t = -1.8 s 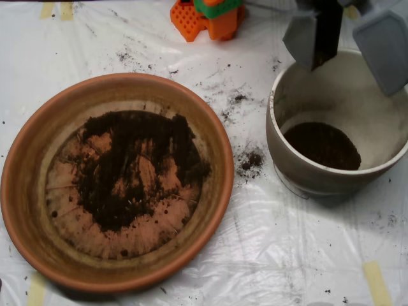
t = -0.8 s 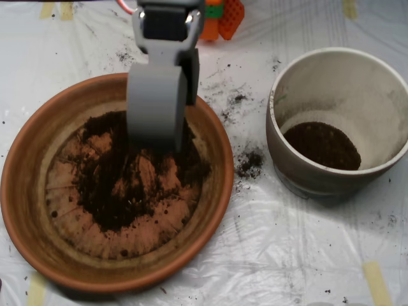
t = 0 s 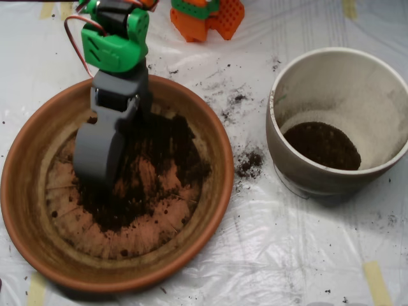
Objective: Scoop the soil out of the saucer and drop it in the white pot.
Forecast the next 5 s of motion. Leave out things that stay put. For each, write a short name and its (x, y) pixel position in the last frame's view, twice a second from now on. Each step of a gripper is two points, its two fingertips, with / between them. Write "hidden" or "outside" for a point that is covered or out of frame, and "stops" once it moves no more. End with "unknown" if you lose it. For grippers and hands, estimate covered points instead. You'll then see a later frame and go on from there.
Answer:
gripper: (127, 126)/(95, 179) (123, 138)/(96, 203) (124, 153)/(106, 223) (118, 157)/(104, 221) (112, 155)/(100, 192) (118, 147)/(106, 175) (120, 144)/(115, 154) (144, 130)/(144, 130) (161, 123)/(161, 123) (171, 91)/(171, 91) (227, 88)/(227, 88)

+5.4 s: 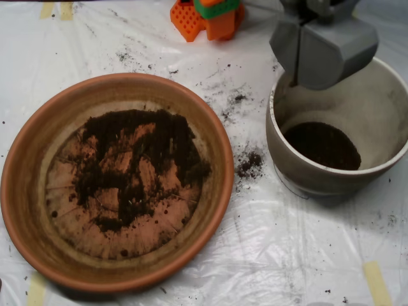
gripper: (323, 76)/(323, 76) (335, 66)/(397, 83) (279, 89)/(315, 125) (151, 130)/(126, 183) (120, 135)/(87, 194) (109, 142)/(79, 202) (99, 151)/(88, 171) (99, 137)/(88, 152) (138, 127)/(138, 127) (147, 140)/(147, 140) (198, 114)/(198, 114)

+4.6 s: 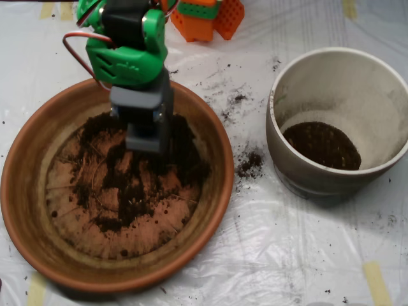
gripper: (152, 137)/(152, 137) (218, 107)/(218, 107) (319, 98)/(319, 98) (329, 90)/(382, 116) (220, 118)/(234, 160) (162, 134)/(171, 178) (169, 133)/(195, 172) (164, 133)/(193, 167) (151, 127)/(182, 156) (146, 127)/(178, 150) (137, 118)/(141, 121)

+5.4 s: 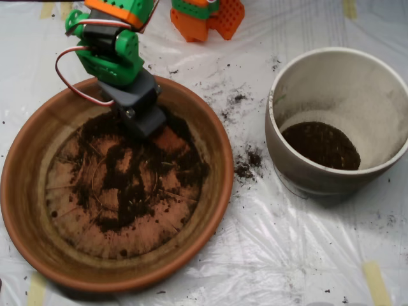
gripper: (137, 120)/(138, 120) (158, 130)/(158, 131) (198, 125)/(198, 126) (268, 103)/(269, 104) (327, 89)/(368, 103) (307, 99)/(333, 113) (196, 119)/(200, 134) (149, 135)/(148, 186) (137, 142)/(134, 208) (128, 153)/(126, 228) (125, 157)/(127, 225)

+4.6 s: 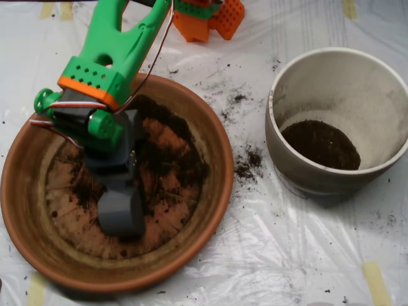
dark soil: (138, 155) (138, 155) (138, 154) (138, 153) (139, 150) (140, 147) stops
gripper: (129, 154)/(129, 227) (122, 156)/(124, 224) (120, 159)/(123, 221) (129, 154)/(133, 199) (126, 151)/(128, 185) (124, 147)/(124, 150) (143, 133)/(143, 133) (168, 123)/(168, 123) (268, 97)/(268, 97) (322, 90)/(380, 108) (254, 101)/(283, 134)

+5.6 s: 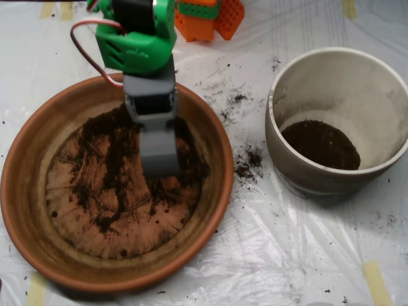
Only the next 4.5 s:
gripper: (159, 124)/(161, 169) (167, 140)/(178, 184) (171, 153)/(183, 196) (178, 148)/(195, 181) (167, 140)/(191, 168) (149, 134)/(179, 155) (129, 127)/(148, 138) (125, 121)/(125, 121) (157, 130)/(157, 130) (224, 107)/(224, 107)

